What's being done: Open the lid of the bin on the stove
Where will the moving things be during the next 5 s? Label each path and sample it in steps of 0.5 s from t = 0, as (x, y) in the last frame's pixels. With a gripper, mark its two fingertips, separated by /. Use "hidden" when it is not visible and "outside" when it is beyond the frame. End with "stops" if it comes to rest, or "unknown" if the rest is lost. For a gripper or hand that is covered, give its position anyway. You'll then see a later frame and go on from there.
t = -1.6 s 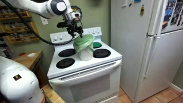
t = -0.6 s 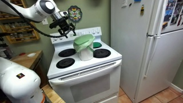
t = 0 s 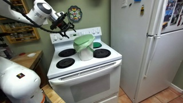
green bin lid: (84, 39) (84, 39) (84, 39) (84, 39) (84, 39) (84, 39) (84, 39) (85, 39) (83, 35) (84, 30) (86, 27)
gripper: (76, 32)/(70, 38) (74, 33)/(71, 41) (75, 36)/(72, 43) (75, 38)/(72, 45) (76, 37)/(73, 44) (76, 37)/(73, 44) (76, 37)/(74, 44) (77, 36)/(74, 43) (77, 27)/(76, 36) (80, 18)/(79, 27) (83, 12)/(81, 21)

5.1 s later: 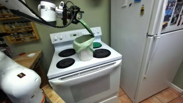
green bin lid: (86, 27) (88, 27) (88, 27) (87, 28) (88, 27) (90, 27) (91, 26) (92, 26) (101, 32) (99, 40) (96, 48)
gripper: (84, 12)/(82, 21) (86, 13)/(85, 22) (86, 14)/(85, 22) (85, 15)/(83, 23) (84, 13)/(82, 22) (88, 11)/(87, 19) (89, 11)/(88, 18) (89, 9)/(89, 15) (87, 10)/(86, 18) (84, 10)/(83, 18) (81, 11)/(79, 19)

